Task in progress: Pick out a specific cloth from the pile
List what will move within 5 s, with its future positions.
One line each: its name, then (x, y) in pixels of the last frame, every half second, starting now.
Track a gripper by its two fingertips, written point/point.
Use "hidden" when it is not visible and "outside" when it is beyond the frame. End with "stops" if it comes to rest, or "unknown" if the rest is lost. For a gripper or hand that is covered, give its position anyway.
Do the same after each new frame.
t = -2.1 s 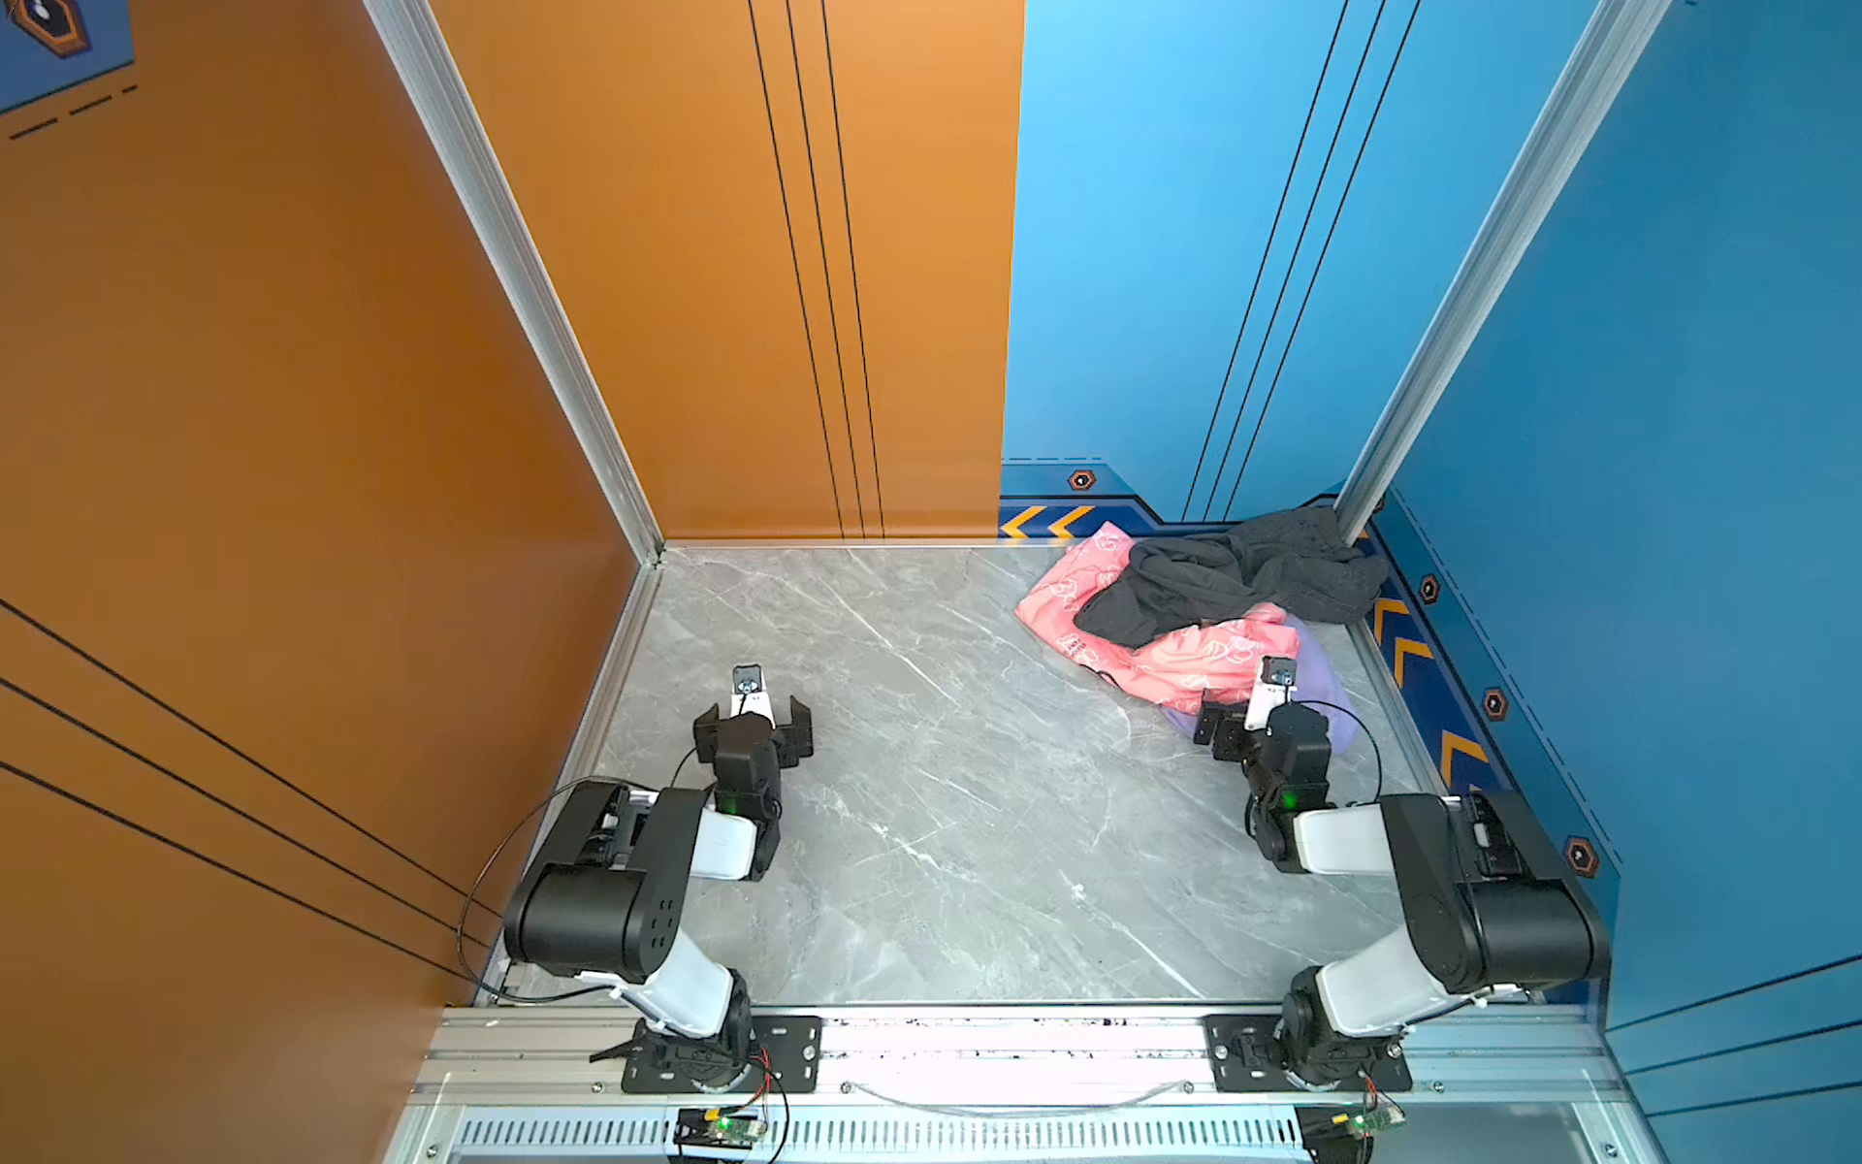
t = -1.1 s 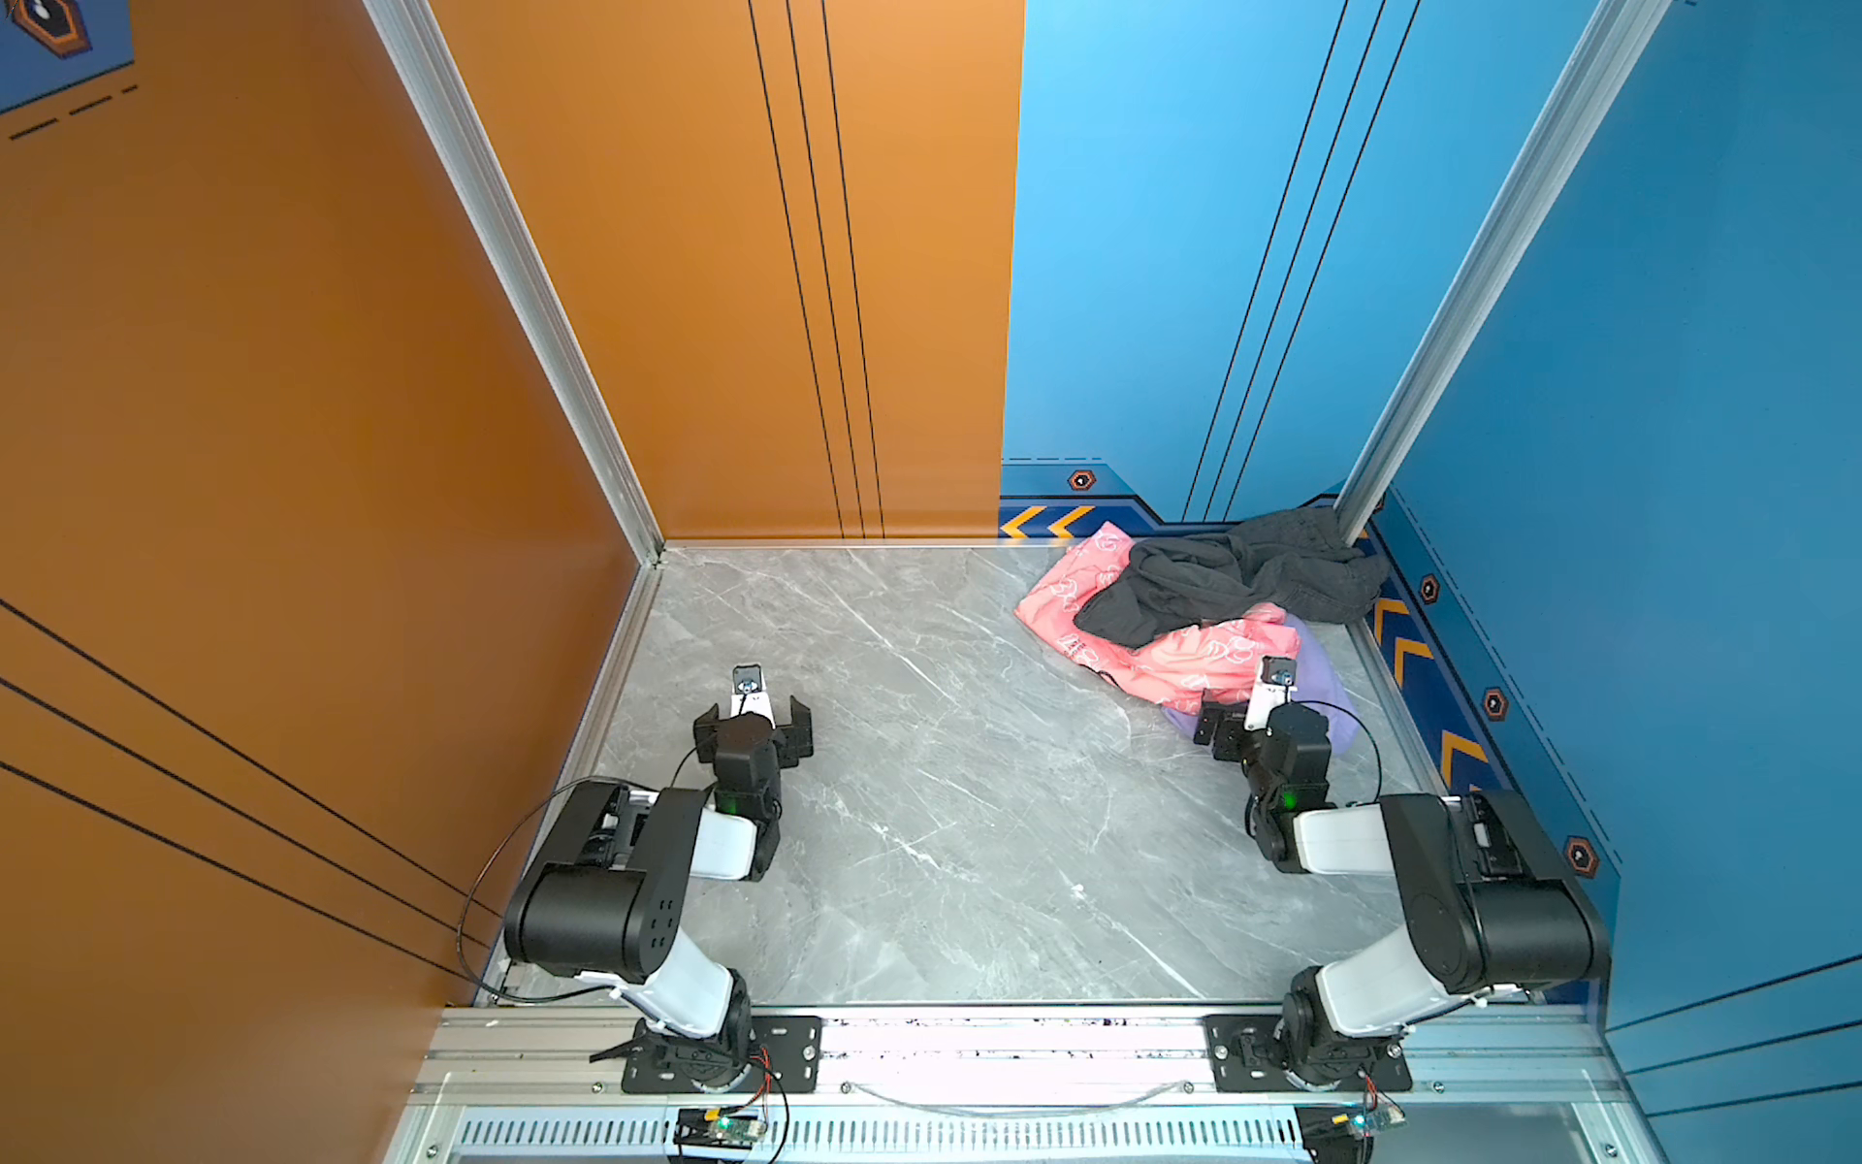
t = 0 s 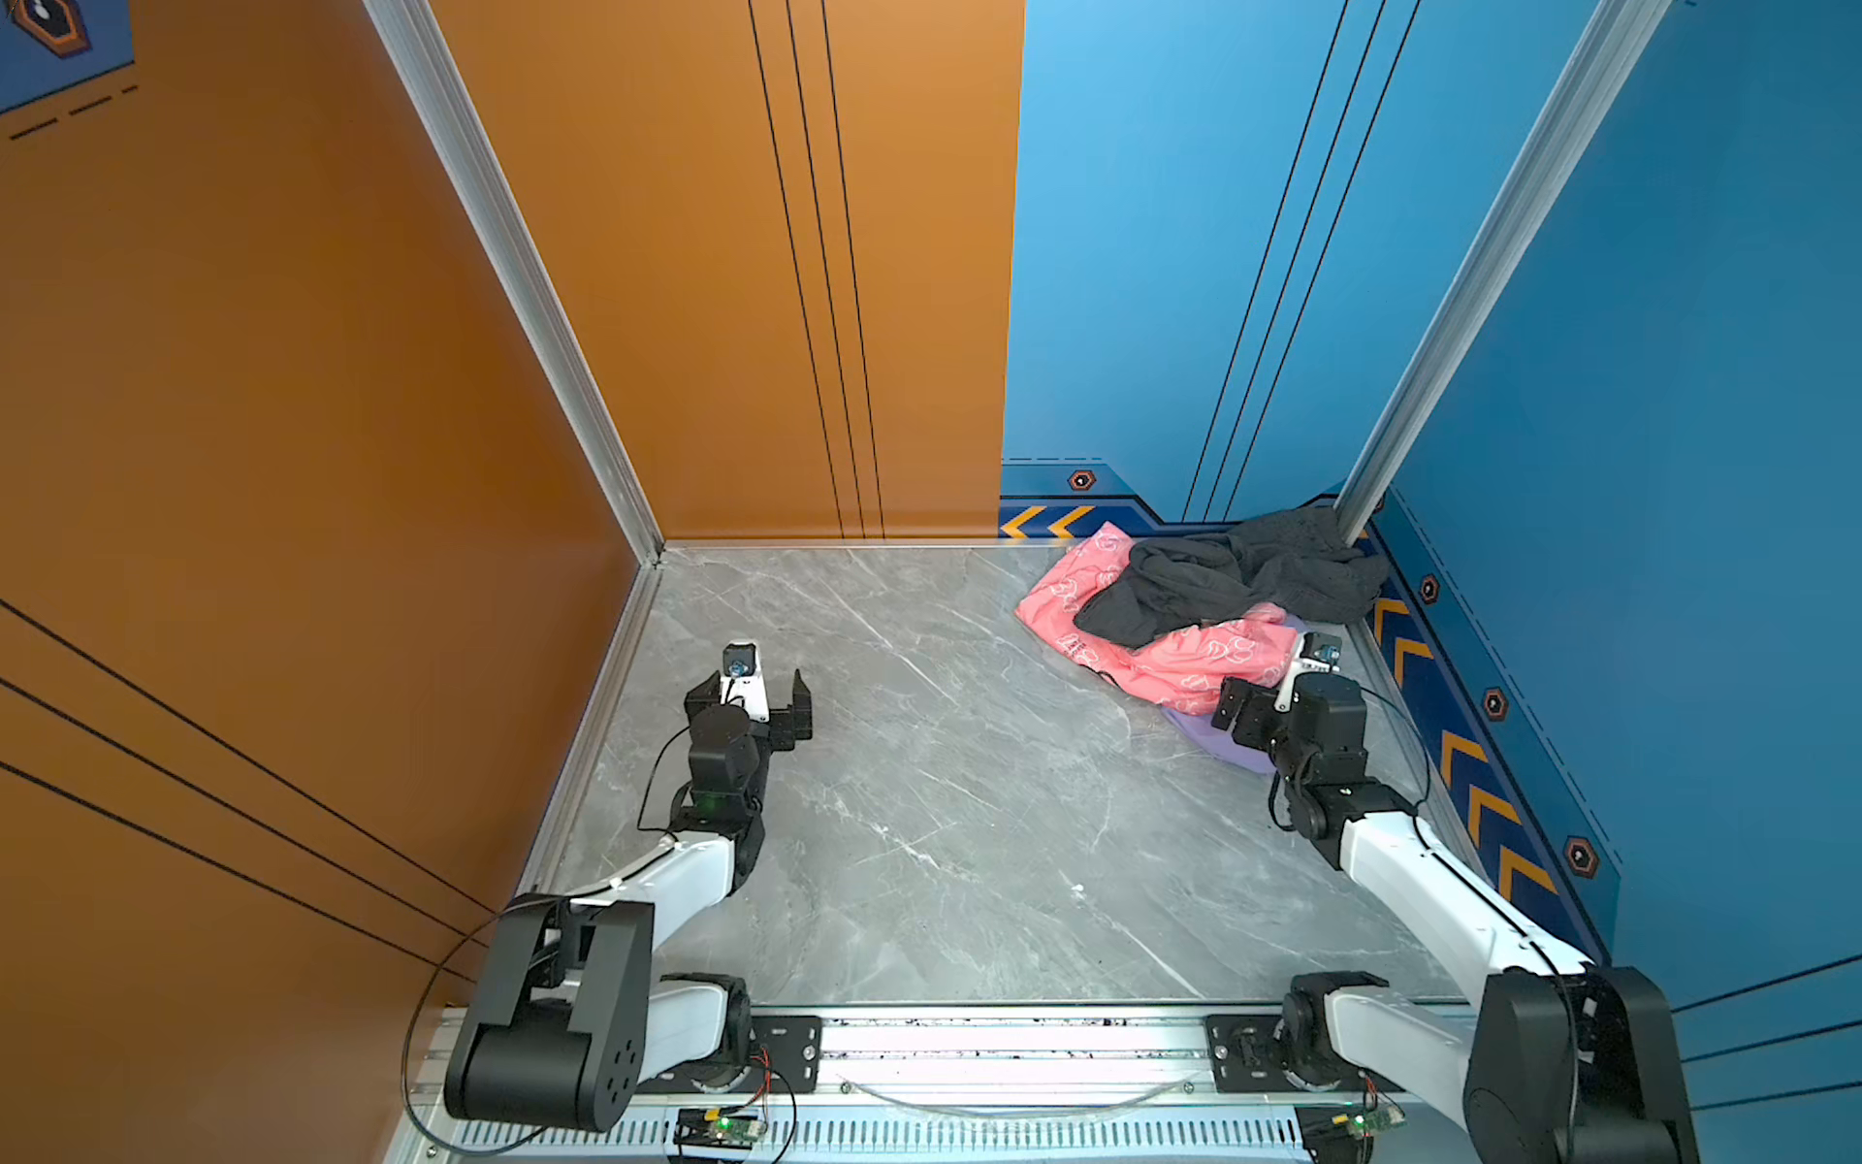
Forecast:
purple cloth: (1254, 693) (1254, 693) (1254, 693) (1256, 693) (1259, 693) (1257, 693) (1260, 690) (1266, 681) (1269, 680) (1273, 671) (1282, 641)
robot's left gripper: (722, 674)/(797, 674) (812, 657)/(878, 691) (818, 670)/(881, 710) (857, 683)/(908, 740) (861, 684)/(911, 744) (859, 688)/(910, 748) (850, 684)/(903, 742) stops
robot's right gripper: (1227, 681)/(1300, 701) (1274, 711)/(1332, 759) (1279, 737)/(1301, 763) (1292, 731)/(1293, 733) (1318, 703)/(1318, 705) (1309, 712)/(1310, 713) (1312, 670)/(1313, 671) (1325, 624)/(1326, 625) (1326, 614)/(1328, 614) (1345, 549)/(1347, 549) (1361, 461)/(1363, 461)

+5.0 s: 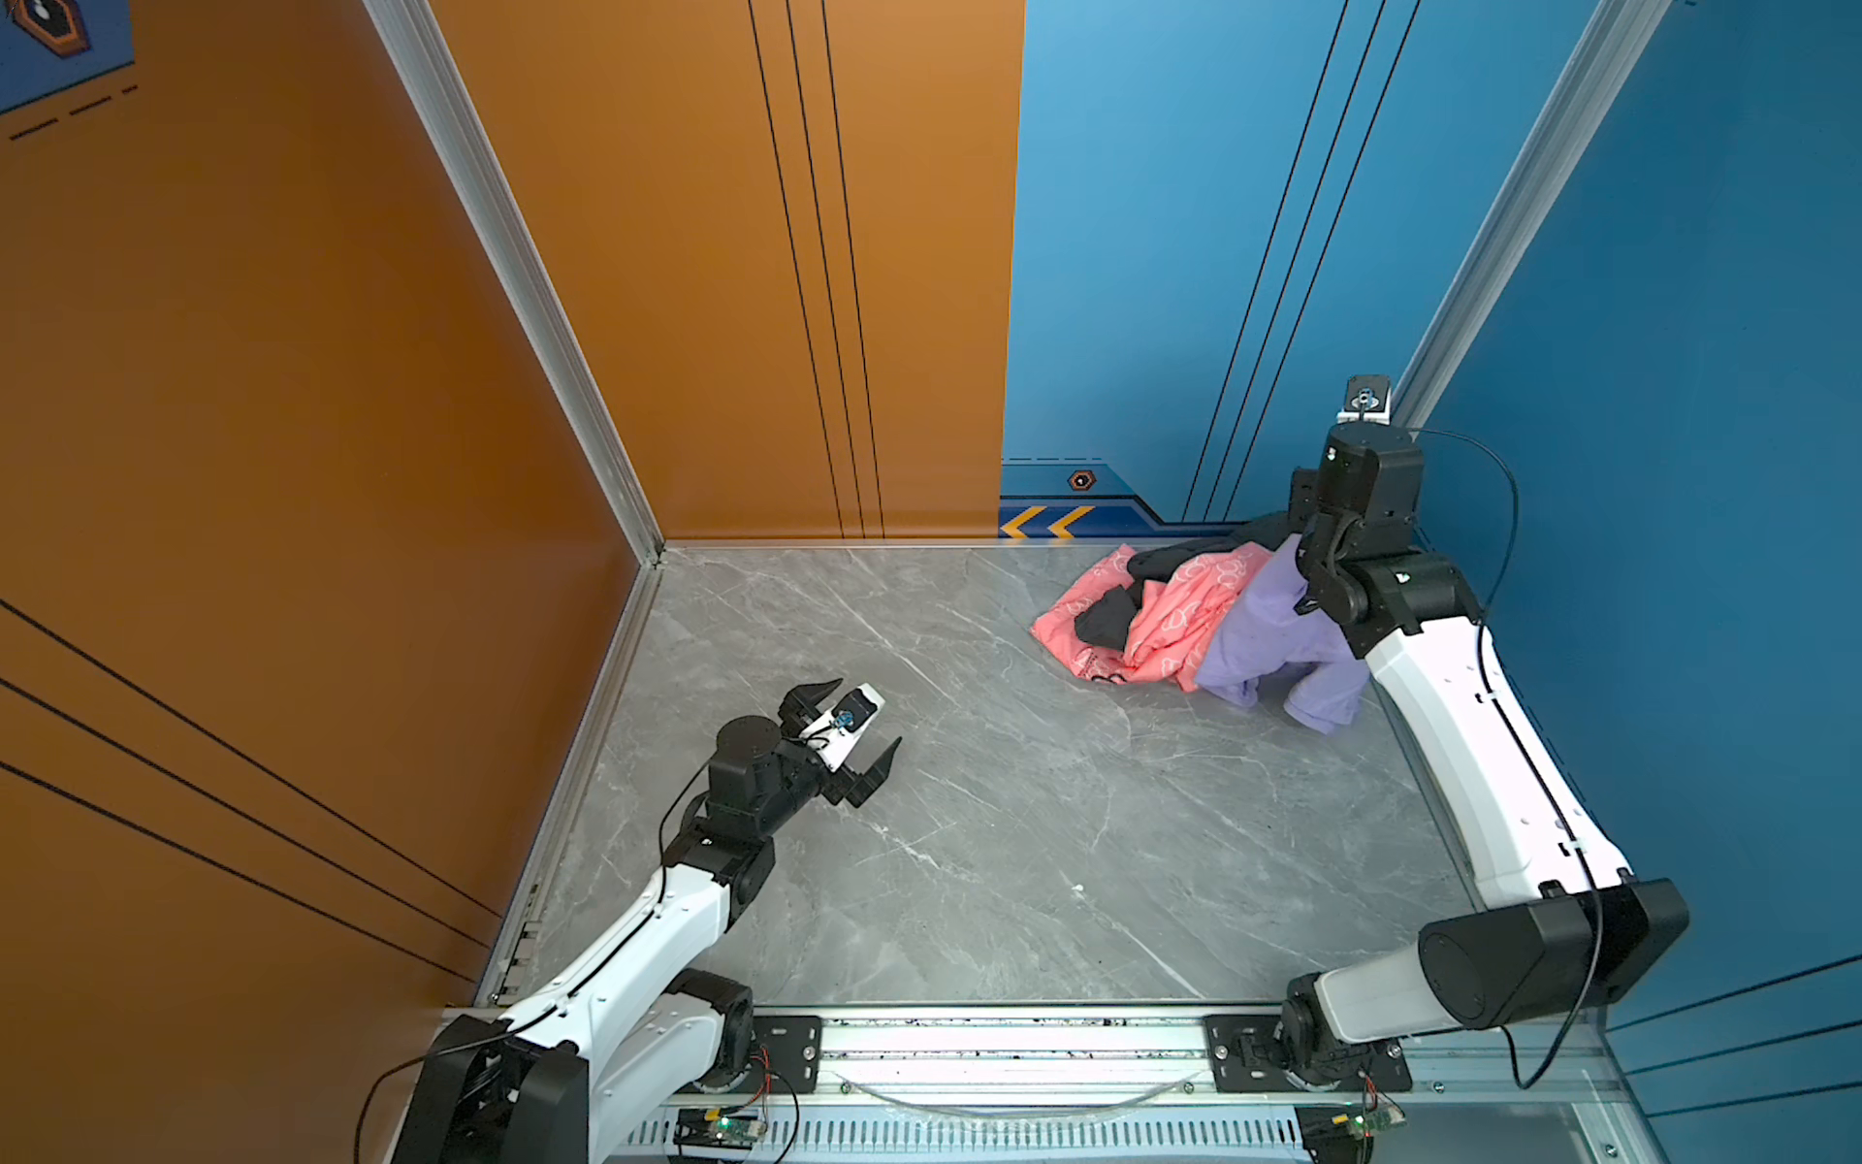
purple cloth: (1283, 640) (1269, 652) (1245, 695) (1245, 730) (1242, 730) (1242, 730) (1236, 729) (1234, 706) (1227, 683) (1189, 641) (1039, 618)
pink cloth: (1155, 617) (1145, 631) (1157, 644) (1173, 646) (1173, 646) (1173, 646) (1173, 646) (1175, 651) (1178, 654) (1187, 665) (1194, 666)
robot's right gripper: (1360, 466)/(1362, 466) (1289, 449)/(1291, 449) (1073, 588)/(1083, 585) (1036, 651)/(1075, 628) (1196, 630)/(1244, 635) (1242, 658)/(1277, 679) (1236, 677)/(1238, 679) (1277, 650)/(1278, 651) (1293, 604)/(1294, 605) (1205, 533)/(1207, 533) (1036, 525)/(1038, 524)

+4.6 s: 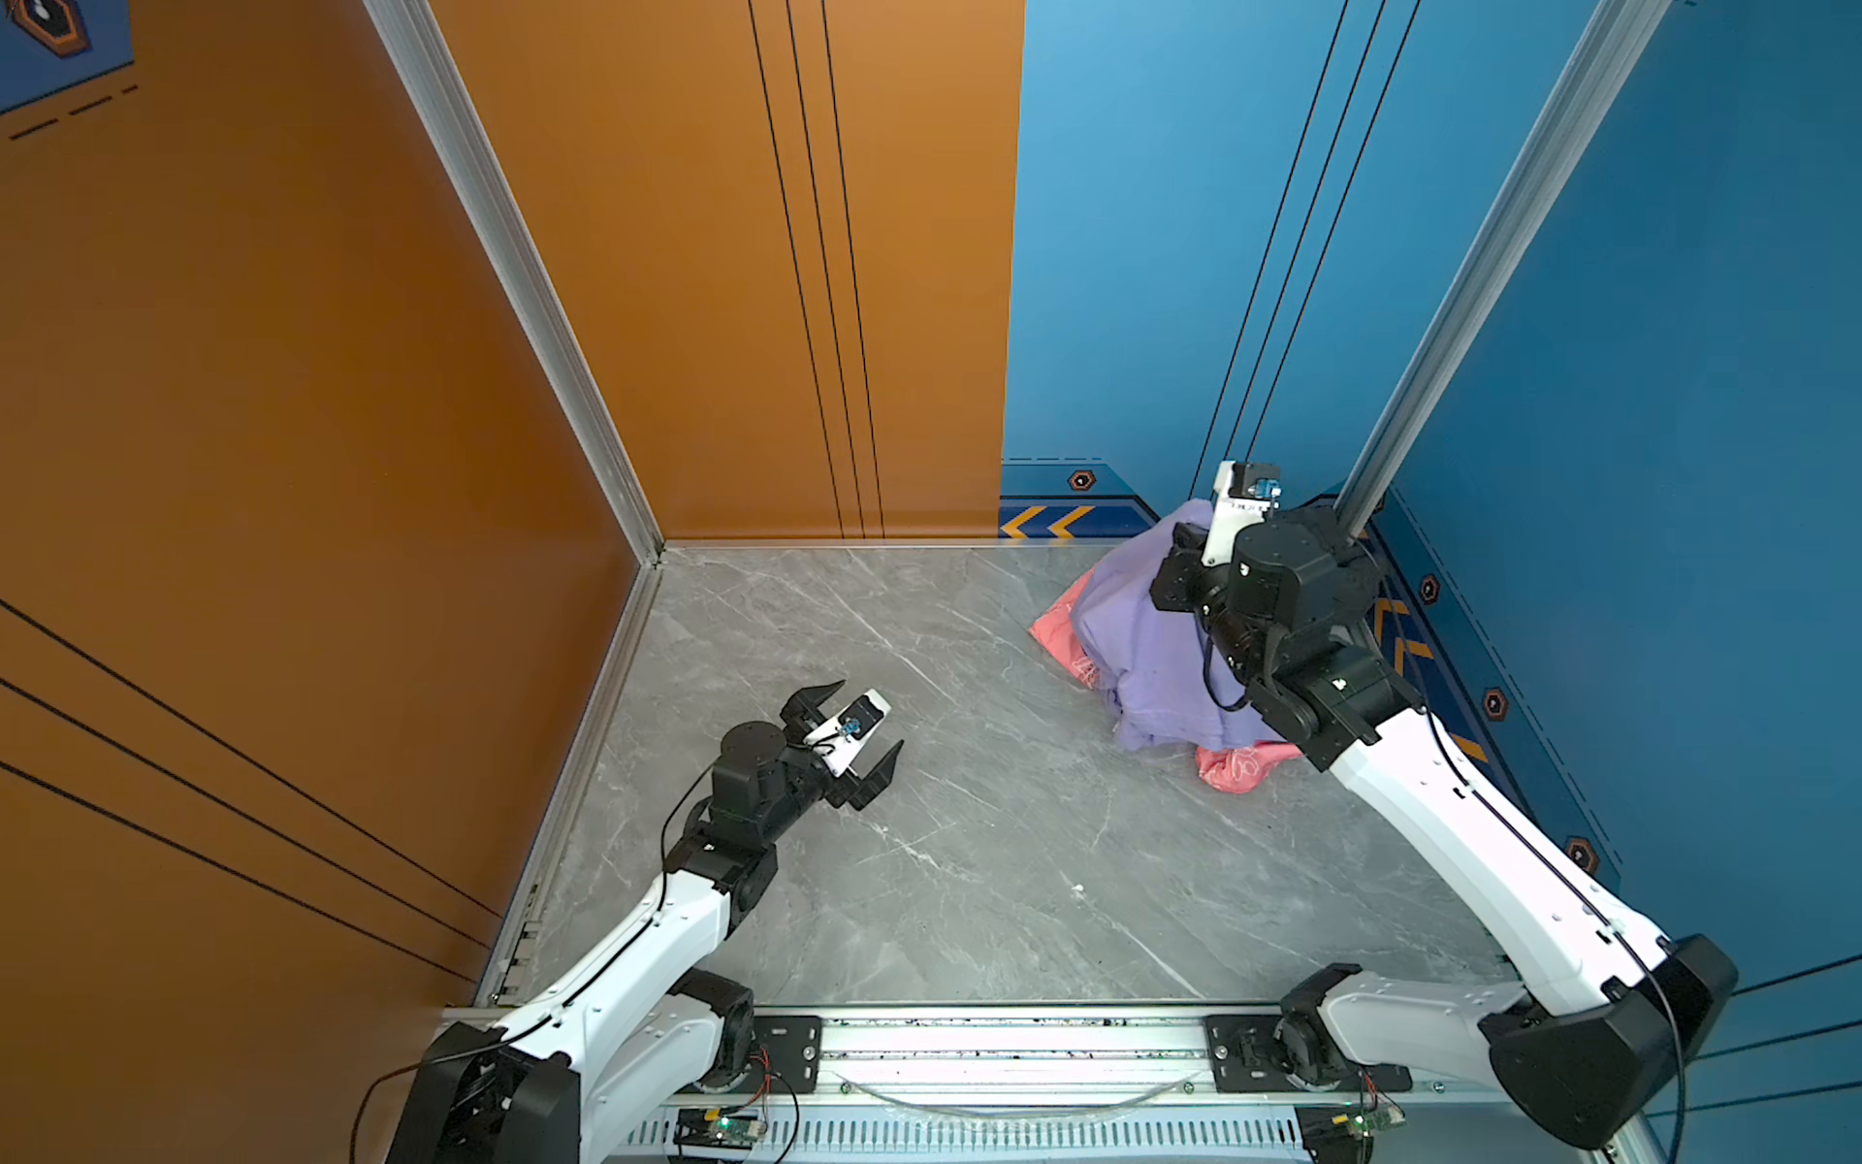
purple cloth: (1173, 634) (1006, 613) (862, 600) (876, 650) (887, 690) (887, 690) (884, 686) (825, 572) (805, 564) (807, 637) (803, 649)
robot's left gripper: (844, 685)/(898, 742) (843, 686)/(897, 743) (832, 682)/(889, 738) (786, 678)/(857, 713) (807, 652)/(878, 660) (865, 657)/(906, 655) (881, 663)/(883, 663) (787, 404)/(790, 404) (784, 583)/(786, 582) (758, 689)/(760, 688) (722, 718)/(744, 702)
robot's right gripper: (1177, 528)/(1179, 528) (999, 524)/(1001, 524) (885, 516)/(892, 515) (967, 628)/(1008, 621) (1040, 625)/(1090, 620) (1075, 626)/(1125, 624) (1087, 632)/(1137, 631) (1085, 627)/(1135, 626) (1088, 636)/(1136, 634) (1093, 643)/(1141, 640) (1095, 648)/(1150, 645)

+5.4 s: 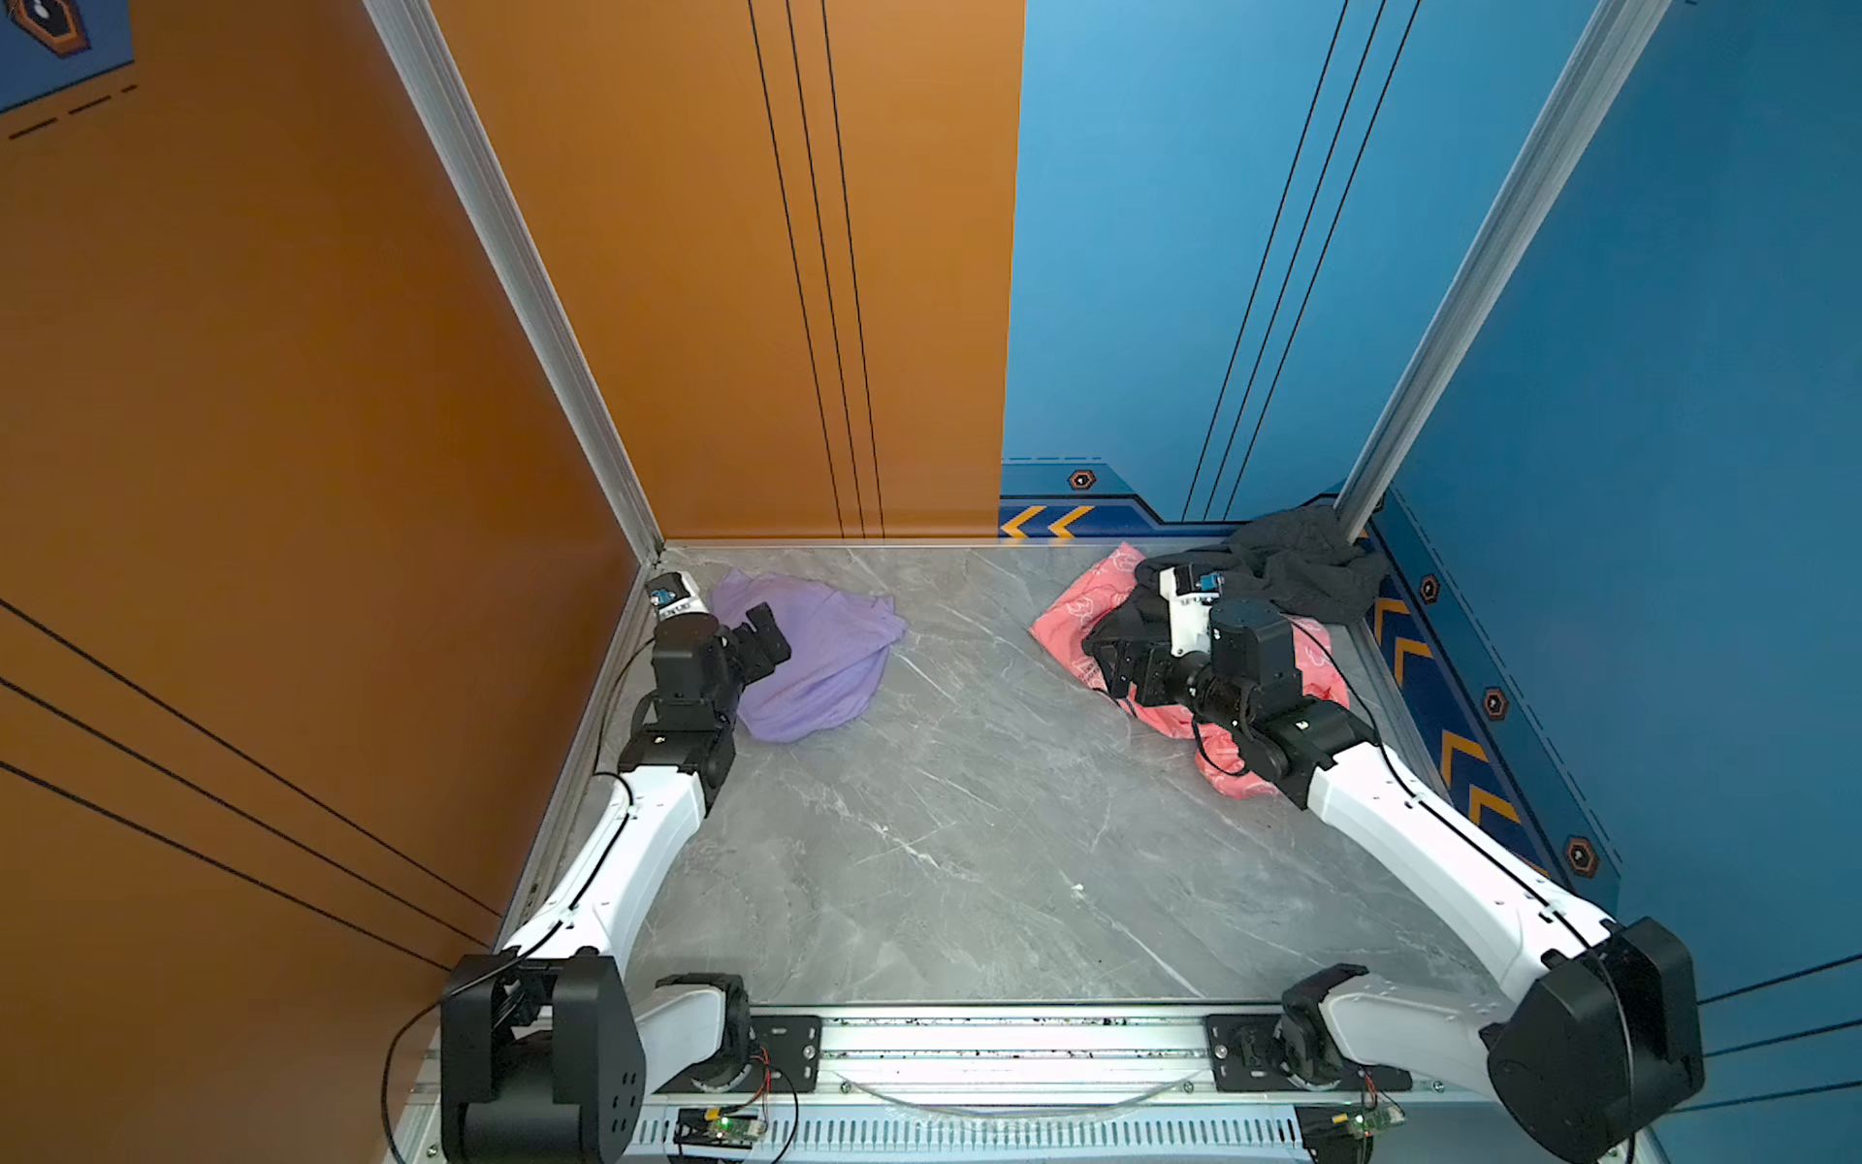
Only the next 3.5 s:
robot's left gripper: (701, 639)/(766, 609) (761, 698)/(819, 666) (744, 702)/(800, 666) (697, 696)/(769, 675) (691, 707)/(765, 691) (710, 721)/(782, 711) stops
robot's right gripper: (1094, 646)/(1154, 643) (1082, 643)/(1139, 634) (1081, 644)/(1140, 633) (1164, 660)/(1238, 663) (1211, 684)/(1286, 696) (1221, 671)/(1296, 681) (1207, 700)/(1279, 707) (1206, 689)/(1277, 696)

